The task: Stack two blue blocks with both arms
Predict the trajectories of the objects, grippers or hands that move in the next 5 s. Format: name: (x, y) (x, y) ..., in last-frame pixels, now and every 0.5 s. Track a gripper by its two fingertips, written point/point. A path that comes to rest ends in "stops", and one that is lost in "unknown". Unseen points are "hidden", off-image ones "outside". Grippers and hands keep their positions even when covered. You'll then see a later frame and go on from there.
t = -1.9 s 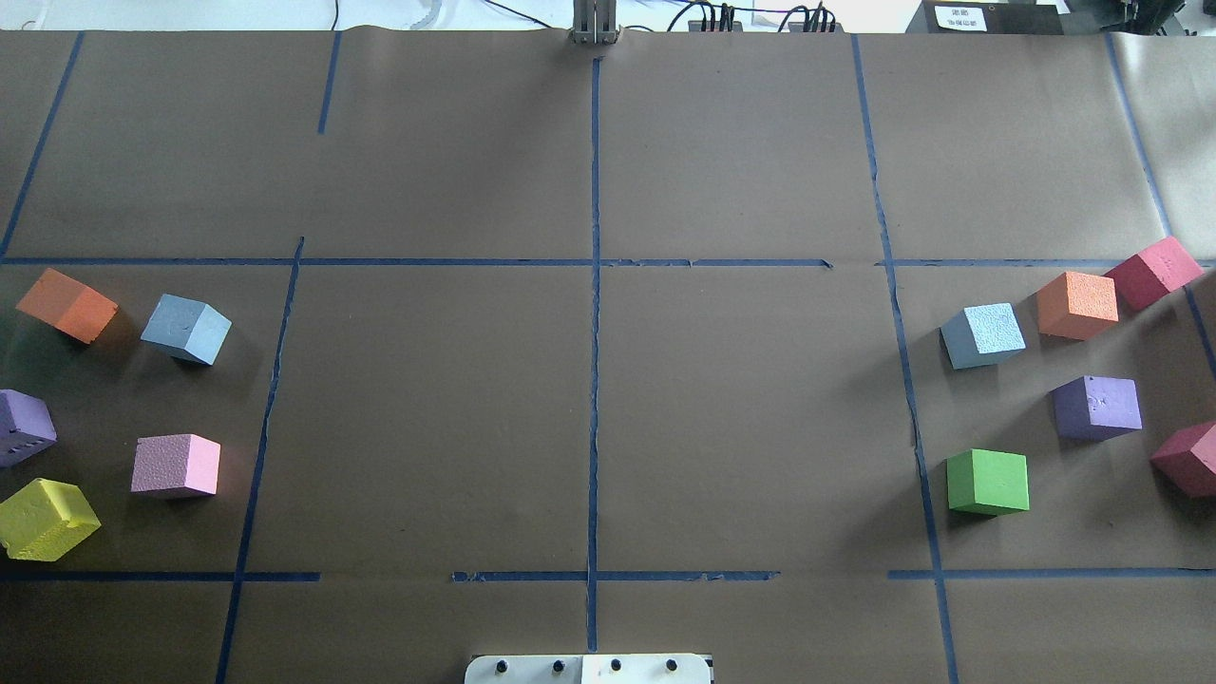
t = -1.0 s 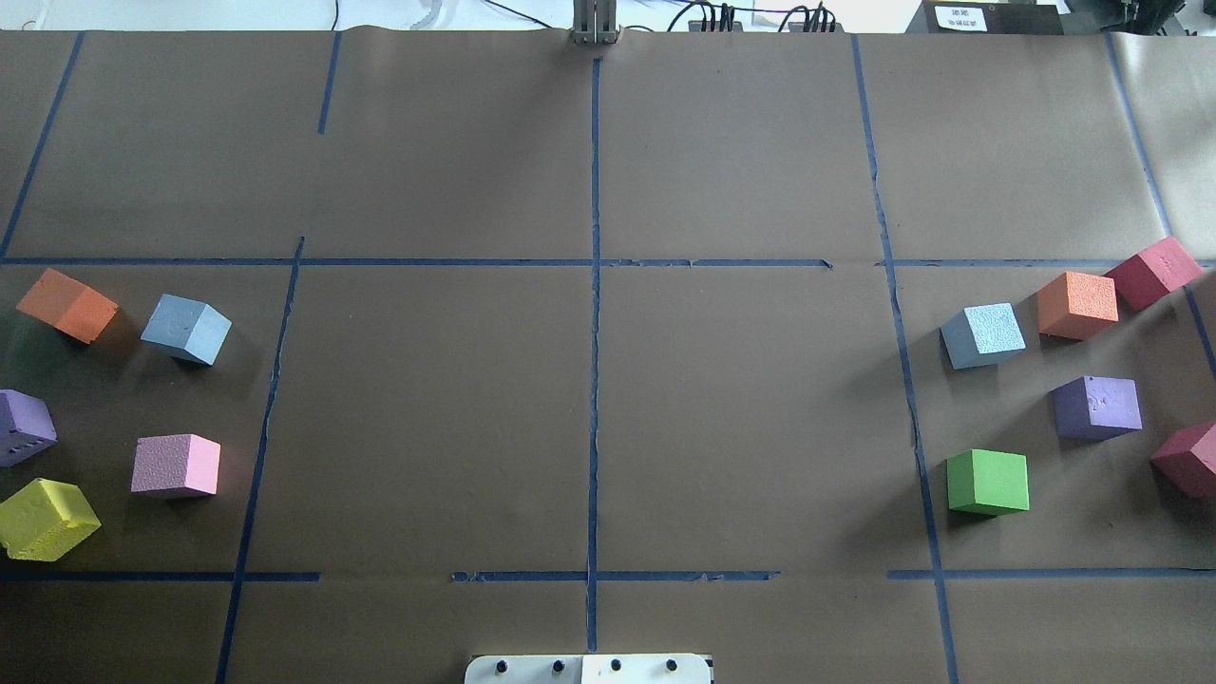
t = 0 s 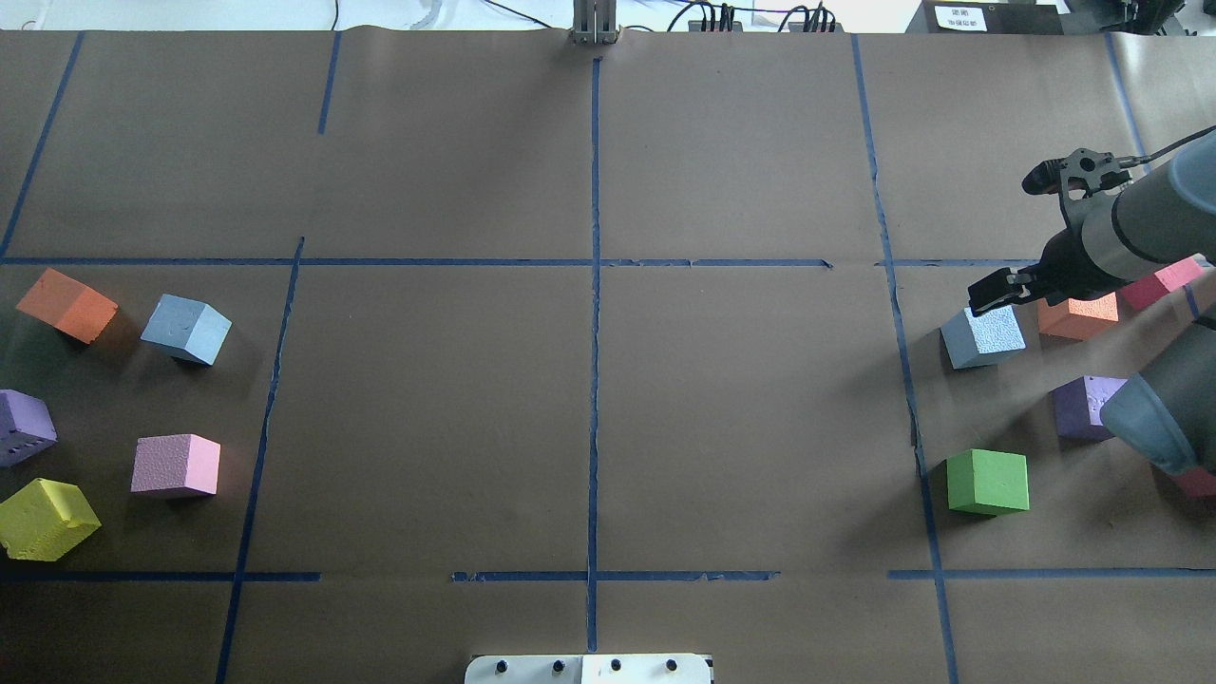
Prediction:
light blue block: (982, 336) (982, 336) (977, 335) (936, 322) (776, 306) (610, 327) (595, 342) stops
robot's right gripper: (978, 310)/(1048, 299) (963, 336)/(1030, 323) (957, 355)/(1021, 342) (911, 335)/(951, 327) (704, 318)/(747, 317) (576, 345)/(619, 347) (574, 361)/(618, 362) (553, 323)/(625, 327) (705, 213)/(781, 210) (1059, 206)/(1125, 180) outside

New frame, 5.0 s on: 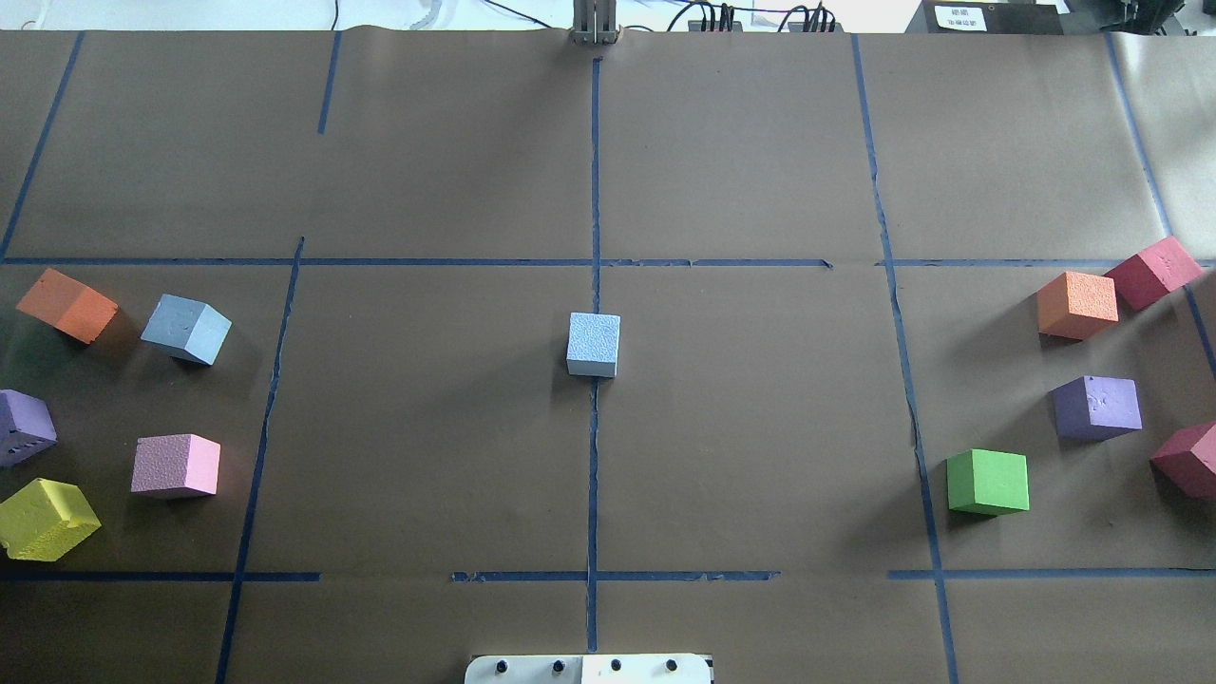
light blue block: (186, 329) (186, 329) (186, 329) (186, 329) (191, 332) (203, 327) (326, 267) (475, 275) (569, 301) (589, 324) (591, 327)
robot's left gripper: outside (17, 294)/(85, 310) (121, 308)/(186, 325) (155, 313)/(217, 330) (178, 330)/(236, 346) (212, 322)/(248, 331) (334, 264)/(376, 267) (508, 277)/(551, 277) (562, 321)/(605, 322) (568, 331)/(611, 333) (563, 330)/(618, 333)

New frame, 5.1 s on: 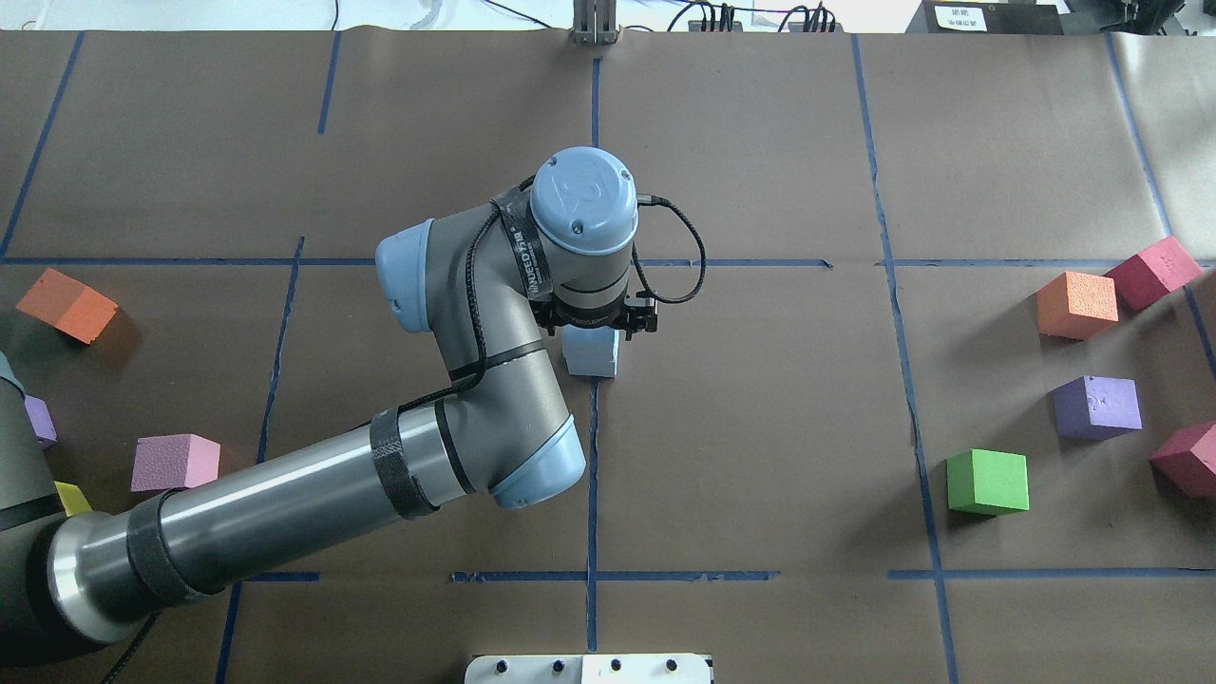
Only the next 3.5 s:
robot's left gripper: (558, 328)/(623, 331) (520, 291)/(601, 297) (217, 224)/(302, 249) outside outside outside outside outside

